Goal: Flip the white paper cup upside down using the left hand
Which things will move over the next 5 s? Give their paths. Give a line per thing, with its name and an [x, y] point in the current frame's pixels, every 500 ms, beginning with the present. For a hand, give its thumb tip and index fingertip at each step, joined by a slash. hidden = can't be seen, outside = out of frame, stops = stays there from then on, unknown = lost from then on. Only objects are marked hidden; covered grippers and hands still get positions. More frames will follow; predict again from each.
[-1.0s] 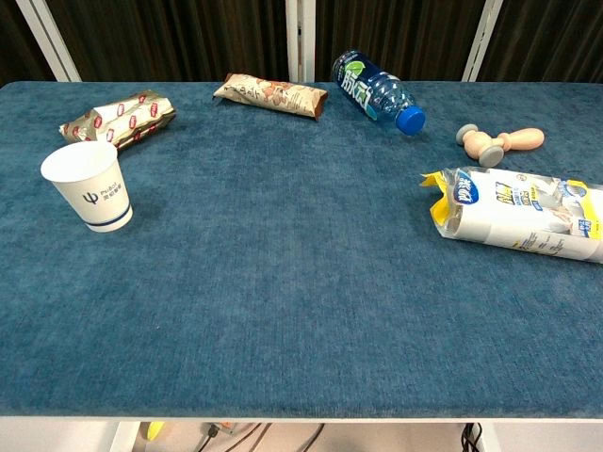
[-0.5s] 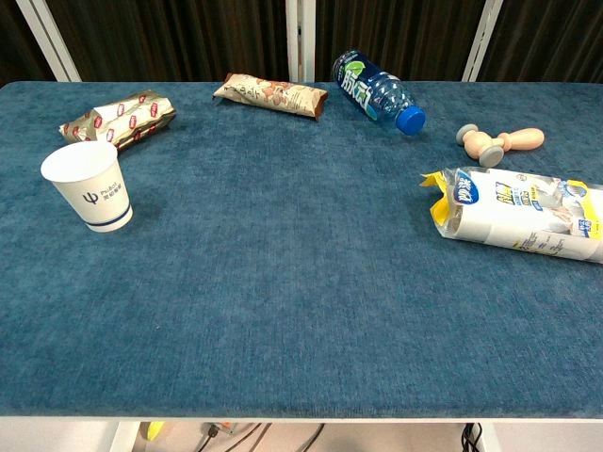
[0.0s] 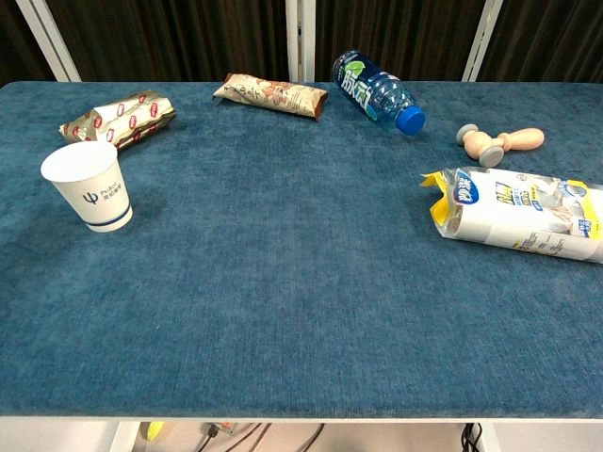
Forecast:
white paper cup: [91, 186] [91, 186] [91, 186] [93, 186] [105, 180] [158, 161] [186, 176] [185, 198] [183, 203] stops
left robot hand: outside [7, 199]/[100, 94] [61, 214]/[150, 139] [69, 213]/[135, 166] [86, 199]/[133, 165] [146, 183]/[178, 143] [179, 201]/[200, 156] [181, 224]/[201, 174] [176, 229]/[198, 177] [169, 217]/[196, 152] [157, 224]/[209, 146]

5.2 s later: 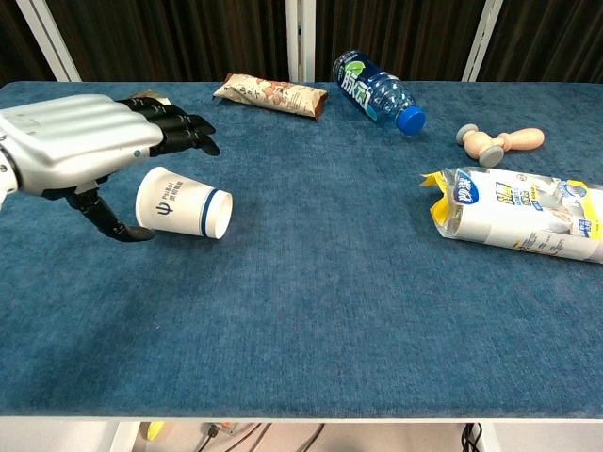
white paper cup: [182, 203] [182, 203] [182, 203] [186, 199] [207, 173] [188, 151] [163, 163] [166, 187] [159, 195] stops
left robot hand: [152, 234]/[218, 153] [165, 239]/[222, 177] [183, 238]/[228, 192] [198, 234]/[236, 193] [228, 202]/[256, 154] [212, 162]/[224, 113] [181, 167]/[186, 122] [180, 192]/[187, 143] [171, 202]/[183, 150] [89, 160]/[100, 71] outside

